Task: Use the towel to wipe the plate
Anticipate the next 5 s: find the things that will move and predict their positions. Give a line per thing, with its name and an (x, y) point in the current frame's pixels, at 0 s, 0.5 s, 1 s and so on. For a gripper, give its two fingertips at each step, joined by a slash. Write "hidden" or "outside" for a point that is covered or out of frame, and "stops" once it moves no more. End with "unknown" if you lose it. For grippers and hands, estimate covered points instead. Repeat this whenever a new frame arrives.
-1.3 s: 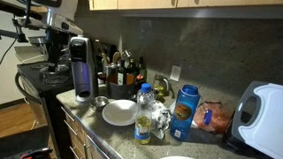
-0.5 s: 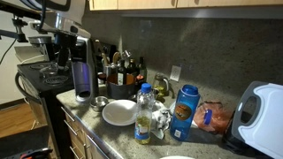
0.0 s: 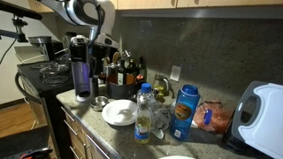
gripper: (95, 82)/(91, 77) (120, 84)/(115, 79) (136, 86)/(130, 80) (146, 95)/(140, 89) (149, 100)/(143, 95) (149, 100)/(144, 95) (146, 100)/(142, 94) (145, 100)/(142, 94) (143, 103)/(142, 98) (146, 110)/(145, 104) (147, 113)/(147, 108)

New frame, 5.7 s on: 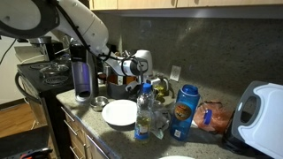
white patterned towel: (157, 118) (156, 116) (154, 114) (150, 109) (145, 106) (141, 108) (140, 114) (141, 115) (142, 115) stops
gripper: (148, 112)/(148, 112) (150, 102)/(150, 102) (148, 95)/(148, 95) (139, 83)/(139, 83) (127, 77)/(127, 77) (116, 84)/(116, 84) (114, 108)/(114, 108) (119, 116)/(119, 116) (129, 110)/(129, 109) (125, 106)/(125, 106) (119, 112)/(119, 111)

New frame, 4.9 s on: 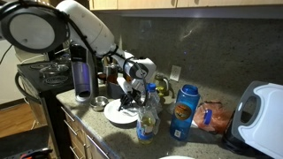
white patterned towel: (143, 114) (144, 114) (145, 114) (145, 113) (143, 113) (143, 113) (146, 113) (148, 112) (150, 111) (152, 112) (153, 113)
gripper: (120, 110)/(120, 110) (122, 115)/(122, 115) (129, 111)/(129, 111) (127, 108)/(127, 108) (118, 109)/(118, 109) (121, 113)/(121, 113) (128, 111)/(128, 111) (134, 110)/(134, 110) (144, 105)/(144, 105) (150, 100)/(150, 100) (155, 109)/(155, 109)

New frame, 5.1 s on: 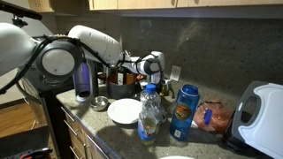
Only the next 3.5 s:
gripper: (156, 110)/(155, 109) (158, 107)/(155, 103) (154, 99)/(149, 94) (149, 92)/(142, 88) (142, 97)/(135, 93) (140, 101)/(133, 96) (134, 99)/(128, 94) (126, 99)/(120, 94)

